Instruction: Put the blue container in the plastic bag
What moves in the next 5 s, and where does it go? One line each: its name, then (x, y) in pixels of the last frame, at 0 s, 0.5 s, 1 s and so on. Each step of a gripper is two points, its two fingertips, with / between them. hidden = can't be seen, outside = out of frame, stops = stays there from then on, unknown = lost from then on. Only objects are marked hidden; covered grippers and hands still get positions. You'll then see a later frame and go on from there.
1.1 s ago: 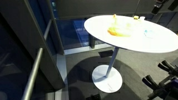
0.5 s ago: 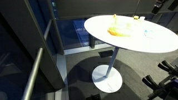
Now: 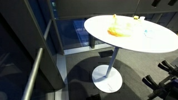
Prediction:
gripper: (171, 5)/(156, 5) (167, 6)/(152, 5) (161, 8)/(147, 7) (161, 18)/(148, 17) (161, 24)/(149, 22) (163, 30)/(150, 28) (163, 31)/(150, 29) (163, 32)/(150, 30) (159, 33)/(147, 32) (156, 36)/(144, 35) (153, 34)/(145, 33)

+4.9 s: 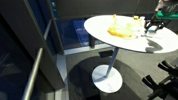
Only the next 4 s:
blue and white container: (151, 32) (151, 25) (148, 17) (142, 14) (133, 25) hidden hidden hidden hidden
gripper: (153, 34)/(145, 34) (152, 27)/(145, 26) (150, 17)/(142, 16) (144, 15)/(136, 14) (140, 20)/(131, 19) (143, 20)/(132, 19) (156, 16)/(142, 15) (173, 8)/(157, 8) outside

